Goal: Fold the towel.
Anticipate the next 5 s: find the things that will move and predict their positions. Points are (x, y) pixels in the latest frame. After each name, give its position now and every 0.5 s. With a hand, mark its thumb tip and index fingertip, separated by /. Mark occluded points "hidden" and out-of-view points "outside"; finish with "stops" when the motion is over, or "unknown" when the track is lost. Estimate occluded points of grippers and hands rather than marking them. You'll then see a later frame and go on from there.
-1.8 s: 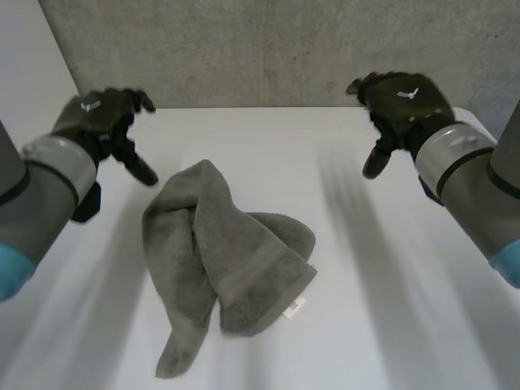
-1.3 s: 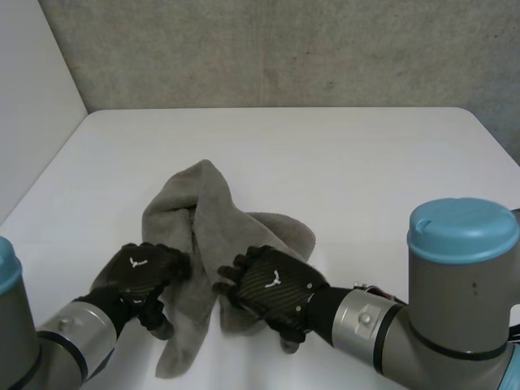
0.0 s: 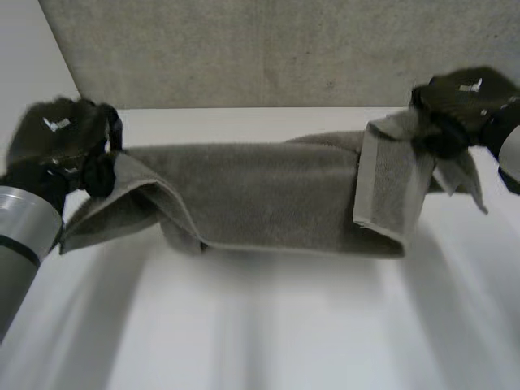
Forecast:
gray towel: (272, 192) (270, 208) (268, 225) (268, 225) (263, 225) (267, 183) (257, 101) (257, 122) (263, 181) (264, 185) (269, 180)
left robot hand: (106, 179)/(116, 151) (125, 207)/(135, 155) (143, 236)/(154, 159) (146, 250)/(158, 209) (148, 240)/(155, 216) (103, 155)/(111, 134) outside outside (154, 220)/(169, 192) (150, 233)/(165, 205) (146, 234)/(160, 206)
right robot hand: (422, 145)/(417, 117) (401, 184)/(375, 141) (380, 222)/(332, 165) (325, 230)/(302, 210) (332, 211)/(313, 195) (455, 117)/(440, 95) outside outside (378, 209)/(359, 183) (385, 224)/(366, 197) (411, 203)/(397, 176)

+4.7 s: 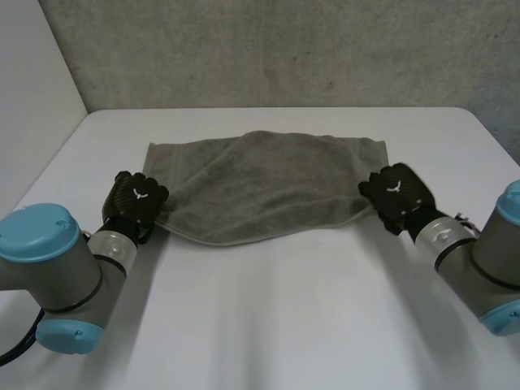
gray towel: (263, 184) (272, 178) (286, 183) (292, 223) (293, 223) (294, 224) (294, 224) (294, 224) (294, 224) (294, 224) (298, 218)
left robot hand: (147, 232)/(162, 203) (145, 235)/(158, 208) (116, 219)/(132, 188) (121, 227)/(141, 197) (120, 231)/(140, 188) (119, 235)/(140, 178) (119, 238)/(140, 168) (121, 239)/(141, 169) (123, 241)/(144, 171) stops
right robot hand: (385, 221)/(364, 193) (428, 191)/(418, 165) (472, 184)/(458, 161) (474, 179)/(460, 161) (461, 189)/(445, 165) (447, 200)/(430, 168) (433, 210)/(414, 172) (420, 211)/(411, 193) (418, 214)/(408, 200) (422, 209)/(409, 199) (420, 181)/(409, 162)

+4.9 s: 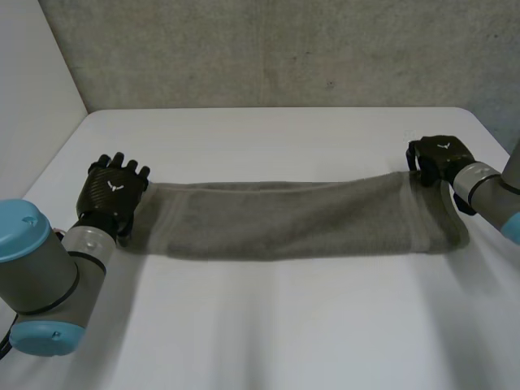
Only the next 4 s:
gray towel: (297, 219) (299, 214) (299, 214) (316, 216) (344, 219) (299, 225) (286, 226) (272, 226) (255, 225)
left robot hand: (123, 241)/(145, 171) (124, 245)/(146, 174) (133, 244)/(158, 180) (138, 241)/(164, 179) (140, 235)/(165, 174) (144, 226)/(169, 162) (179, 222)/(209, 157) (176, 210)/(200, 137) (161, 197)/(175, 114)
right robot hand: (422, 179)/(412, 167) (410, 191)/(399, 141) (429, 227)/(410, 184) (463, 216)/(445, 183) (506, 174)/(495, 154) (286, 222)/(272, 207) (340, 253)/(311, 201) (310, 256)/(279, 207) (238, 255)/(210, 221)

